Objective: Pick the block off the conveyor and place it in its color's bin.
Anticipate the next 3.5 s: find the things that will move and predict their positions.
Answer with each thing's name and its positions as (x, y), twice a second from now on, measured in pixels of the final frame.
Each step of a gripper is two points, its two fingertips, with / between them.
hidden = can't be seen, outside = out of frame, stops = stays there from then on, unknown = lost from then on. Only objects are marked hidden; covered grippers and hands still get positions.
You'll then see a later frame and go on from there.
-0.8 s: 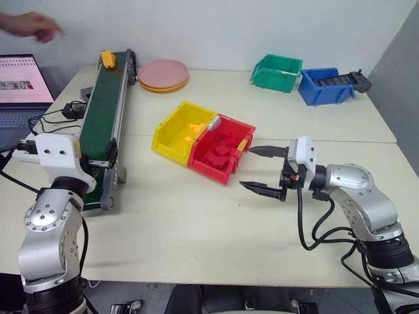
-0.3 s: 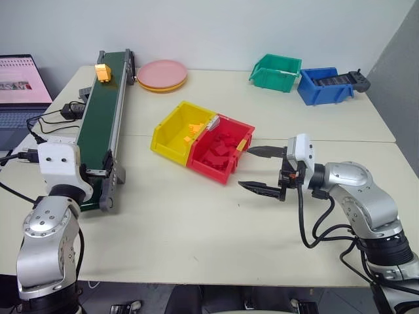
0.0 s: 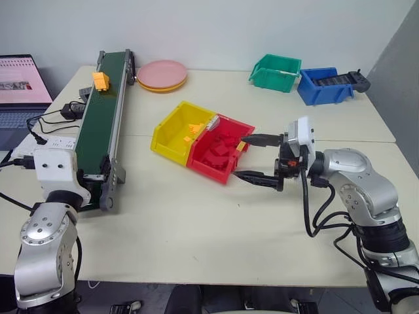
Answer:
yellow block: (101, 81) (96, 97) (90, 118) (84, 139) (77, 166) (83, 154) (133, 145) (175, 140)
left gripper: (64, 157)/(107, 155) (54, 144)/(98, 143) (54, 145)/(93, 145) (58, 147)/(94, 147) (67, 157)/(90, 154) (71, 143)/(92, 139) (125, 122)/(145, 125) (168, 103)/(191, 114)
right gripper: (240, 139)/(232, 173) (236, 135)/(230, 171) (238, 138)/(231, 174) (240, 142)/(234, 177) (239, 144)/(234, 181) (237, 141)/(233, 179) (249, 135)/(240, 172) (260, 132)/(246, 166)

